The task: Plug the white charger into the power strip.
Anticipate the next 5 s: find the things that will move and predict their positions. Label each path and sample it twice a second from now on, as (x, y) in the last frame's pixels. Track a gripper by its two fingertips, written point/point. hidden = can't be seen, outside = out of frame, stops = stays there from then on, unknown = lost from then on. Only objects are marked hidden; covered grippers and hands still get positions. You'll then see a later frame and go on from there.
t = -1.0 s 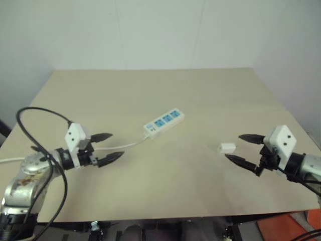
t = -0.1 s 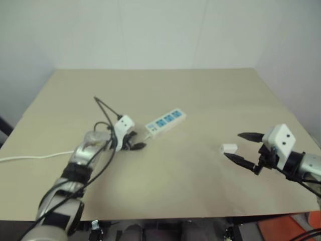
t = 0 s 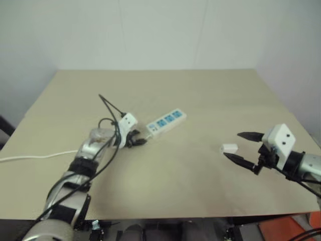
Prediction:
white power strip with blue sockets: (165, 123) (167, 140) (168, 150) (168, 150) (169, 150) (173, 154) (174, 160) (177, 167) (179, 170) stops
white charger: (229, 149) (229, 149) (229, 149) (230, 149) (231, 149) (231, 150) (229, 149) (229, 149) (229, 149) (227, 149) (206, 136)
left gripper: (140, 132)/(147, 141) (137, 148)/(144, 158) (139, 148)/(148, 163) (147, 141)/(156, 160) (152, 145)/(161, 163) (155, 149)/(163, 166) (156, 152)/(161, 171) (158, 156)/(161, 176) (161, 158)/(164, 178) stops
right gripper: (237, 134)/(223, 153) (236, 136)/(223, 155) (236, 137)/(222, 157) (234, 136)/(220, 156) (232, 134)/(219, 154) (231, 132)/(219, 153) (228, 126)/(219, 147) (227, 131)/(223, 150) (226, 146)/(225, 160) (224, 146)/(223, 156) (204, 131)/(201, 142)

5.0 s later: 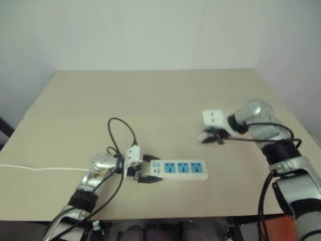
white charger: (206, 136) (175, 146) (169, 152) (166, 156) (168, 159) (171, 164) stops
left gripper: (161, 159)/(164, 179) (161, 159)/(163, 179) (160, 159)/(162, 179) (160, 159)/(163, 179) (160, 160)/(163, 180) (160, 163)/(162, 183) (158, 163)/(160, 183) (157, 164)/(160, 184) (139, 156)/(143, 177) (121, 149)/(126, 170) (114, 146)/(119, 166)
right gripper: (204, 131)/(201, 142) (172, 140)/(167, 149) (166, 146)/(161, 155) (163, 150)/(158, 159) (165, 153)/(161, 162) (168, 158)/(164, 167) (165, 158)/(161, 168) (166, 157)/(166, 178) (194, 153)/(191, 174) (222, 150)/(217, 170) (233, 148)/(227, 168)

